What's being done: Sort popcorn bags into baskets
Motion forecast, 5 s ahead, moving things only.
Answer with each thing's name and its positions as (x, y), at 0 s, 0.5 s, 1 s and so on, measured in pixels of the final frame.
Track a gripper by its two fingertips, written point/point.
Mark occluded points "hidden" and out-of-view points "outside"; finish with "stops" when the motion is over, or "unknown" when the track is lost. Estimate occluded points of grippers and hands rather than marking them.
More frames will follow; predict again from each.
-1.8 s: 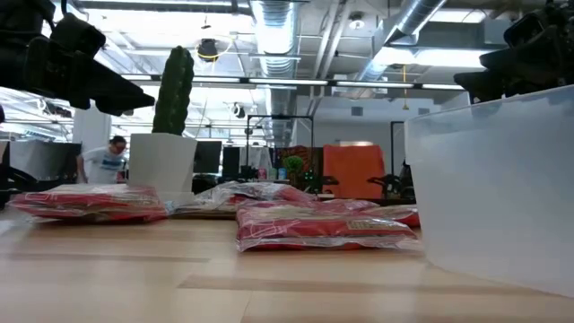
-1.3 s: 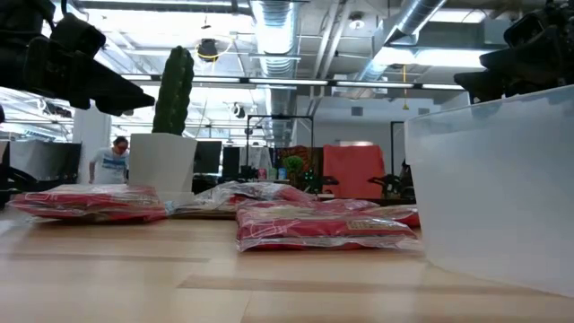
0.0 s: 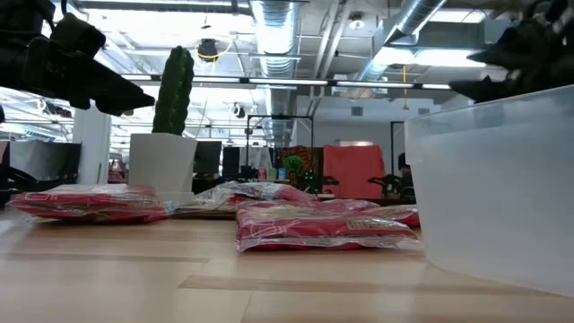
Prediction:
red popcorn bag: (88, 203) (88, 203) (88, 203) (88, 203) (88, 203) (88, 203) (88, 203) (88, 203) (84, 204) (124, 203) (142, 196)
robot's left gripper: (155, 99)/(141, 91) (157, 102)/(148, 90) (157, 106)/(158, 79) (159, 82)/(159, 51) (117, 23)/outside (62, 87)/(80, 62) (58, 126)/(86, 97) (34, 169)/(63, 147) (35, 218)/(56, 206) (52, 227)/(67, 217) (82, 221)/(96, 212)
robot's right gripper: (466, 50)/(450, 78) (458, 35)/(447, 69) (448, 23)/(440, 53) (393, 27)/(396, 51) (320, 44)/(330, 72) (244, 68)/(261, 100) (194, 96)/(216, 131) (187, 138)/(212, 169) (154, 167)/(183, 197) (153, 174)/(182, 200) (146, 180)/(173, 202)

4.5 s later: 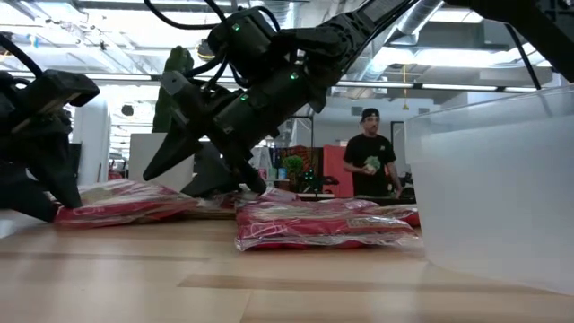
red popcorn bag: (124, 203) (142, 196) (160, 189) (262, 142) (384, 84) (507, 27) (536, 104) (538, 210) (526, 236) (522, 247) (522, 247)
robot's left gripper: (52, 227)/(67, 217) (82, 221)/(96, 212) (105, 212)/(117, 202) (149, 151)/(159, 138) (183, 67)/(190, 52) (209, 43)/(215, 29) (219, 53)/(225, 38) (221, 59)/(229, 41) (218, 85)/(232, 57) (209, 129)/(225, 113) (205, 166)/(218, 154)
robot's right gripper: (153, 174)/(182, 200) (146, 180)/(173, 202) (172, 188)/(174, 189) (216, 101)/(218, 103) (345, 43)/(345, 46) outside outside outside outside (365, 53)/(387, 78) (298, 140)/(323, 158)

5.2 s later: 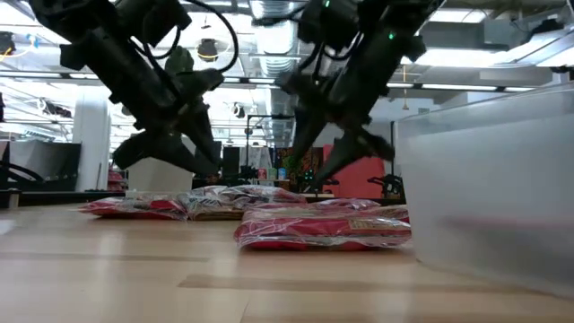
red popcorn bag: (256, 197) (267, 192) (278, 188) (284, 165) (326, 114) (438, 71) (531, 88) (536, 152) (542, 216) (543, 229) (543, 229)
red popcorn bag: (226, 206) (230, 207) (234, 208) stops
robot's left gripper: (210, 172)/(221, 163) (223, 208)/(234, 200) (234, 203)/(245, 194) (239, 188)/(249, 177) (248, 126)/(256, 109) (248, 114)/(256, 96) (248, 117)/(256, 100) (247, 123)/(255, 106) (244, 127)/(252, 111) (224, 130)/(231, 115) (174, 115)/(183, 102)
robot's right gripper: (291, 168)/(317, 184) (282, 192)/(309, 207) (277, 188)/(292, 198) (295, 177)/(295, 177) (341, 101)/(342, 101) outside outside outside outside outside (359, 88)/(375, 108)

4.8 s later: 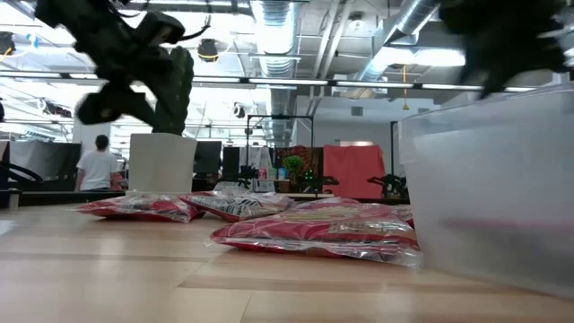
red popcorn bag: (238, 205) (238, 205) (244, 204) (254, 201) (273, 162) (348, 69) (452, 50) (520, 143) (526, 201) (507, 199) (507, 199)
red popcorn bag: (325, 206) (325, 206) (323, 206) (318, 206) (313, 207) stops
robot's left gripper: (167, 126)/(176, 115) (196, 133)/(202, 126) (200, 200)/(200, 200) (209, 222)/(209, 222) (229, 149)/(229, 149) (228, 65)/(228, 65) (225, 71)/(225, 71) (223, 74)/(223, 74) (222, 81)/(222, 80) (221, 98)/(231, 76) (233, 137)/(245, 121)
robot's right gripper: (448, 89)/(466, 105) (303, 125)/(321, 146) (284, 194)/(304, 211) (265, 196)/(280, 209) (286, 163)/(287, 164) (388, 50)/(388, 52) outside outside outside outside (413, 89)/(437, 99)

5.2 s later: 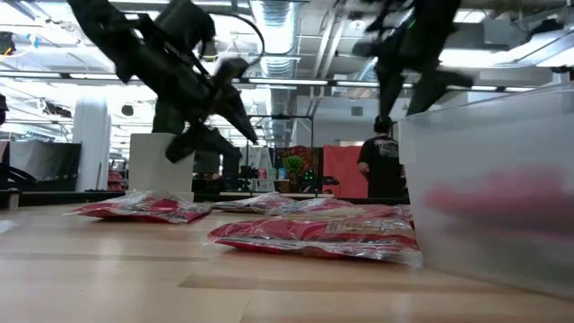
red popcorn bag: (312, 207) (297, 207) (281, 206) (265, 205) (278, 198) (336, 143) (459, 39) (542, 76) (552, 108) (549, 171) (549, 184)
red popcorn bag: (141, 207) (141, 207) (141, 207) (141, 207) (128, 208) stops
red popcorn bag: (256, 203) (248, 202) (241, 202) (233, 202) (224, 202) stops
robot's left gripper: (247, 158)/(258, 143) (246, 194)/(259, 180) (246, 194)/(258, 180) (246, 209)/(259, 195) (258, 174)/(268, 153) (256, 92)/(262, 67) (247, 99)/(254, 76) (246, 107)/(254, 86) (245, 108)/(254, 87) (244, 110)/(253, 89) (258, 99)/(265, 76)
robot's right gripper: (380, 120)/(405, 127) (348, 188)/(377, 192) (312, 211)/(342, 221) (297, 203)/(308, 209) (303, 191)/(303, 191) (342, 119)/(342, 119) outside outside outside outside (476, 98)/(496, 108)

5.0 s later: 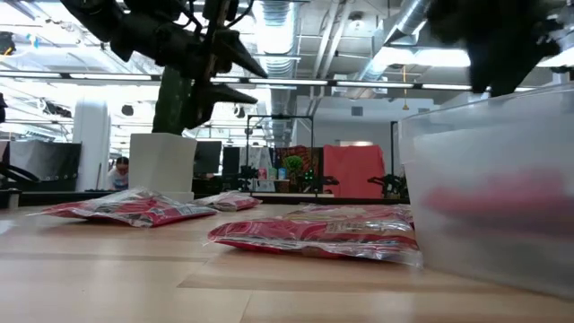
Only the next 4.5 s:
red popcorn bag: (402, 215) (402, 215) (402, 215) (387, 215) (372, 214) (361, 212) (394, 167) (455, 95) (516, 22) (534, 81)
robot's left gripper: (258, 99)/(265, 76) (286, 114)/(293, 88) (326, 152)/(336, 129) (300, 207)/(314, 191) (310, 214)/(325, 198) (310, 217)/(325, 201) (308, 196)/(320, 176) (311, 157)/(320, 131) stops
robot's right gripper: (476, 98)/(496, 108) (454, 171)/(483, 183) (441, 197)/(474, 210) (403, 207)/(435, 223) (369, 201)/(397, 221) (355, 202)/(363, 207) (360, 178)/(361, 179) (397, 83)/(397, 84) outside outside

